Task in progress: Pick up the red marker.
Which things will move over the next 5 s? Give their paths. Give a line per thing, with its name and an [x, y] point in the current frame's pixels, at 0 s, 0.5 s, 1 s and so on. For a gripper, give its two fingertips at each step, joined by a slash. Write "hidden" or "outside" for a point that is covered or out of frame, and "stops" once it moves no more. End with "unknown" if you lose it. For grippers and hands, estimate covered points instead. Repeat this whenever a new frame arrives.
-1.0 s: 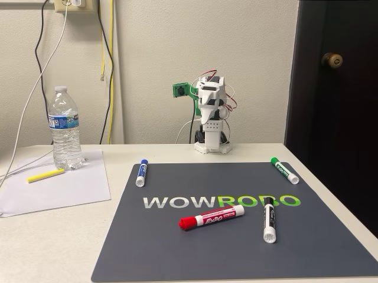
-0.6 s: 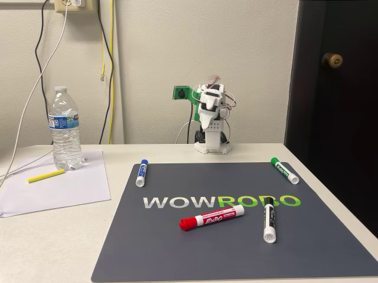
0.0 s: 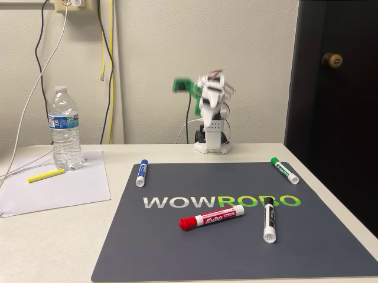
red marker: [211, 217] [211, 217] [211, 217] [211, 217] [211, 217] [210, 215] [207, 213] [203, 209] [202, 207] [198, 203] [194, 198]
white robot gripper: [206, 127]/[208, 126] [204, 142]/[219, 133] [204, 172]/[219, 170] [208, 185]/[224, 186] [211, 198]/[228, 201] [212, 203]/[230, 207] [212, 206]/[230, 211] [211, 206]/[226, 211] [204, 205]/[219, 210] [195, 203]/[207, 208] [187, 201]/[195, 206]

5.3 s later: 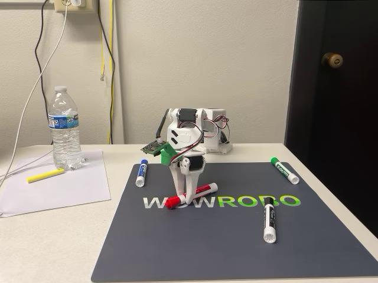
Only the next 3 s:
red marker: [191, 195] [197, 199] [195, 198] [193, 195] [193, 193] [198, 150] [204, 107]
white robot gripper: [181, 199]/[188, 205] [182, 198]/[199, 205] [188, 197]/[202, 203] [196, 195]/[203, 200] [196, 194]/[202, 200] [203, 152]/[207, 156] [210, 111]/[212, 113]

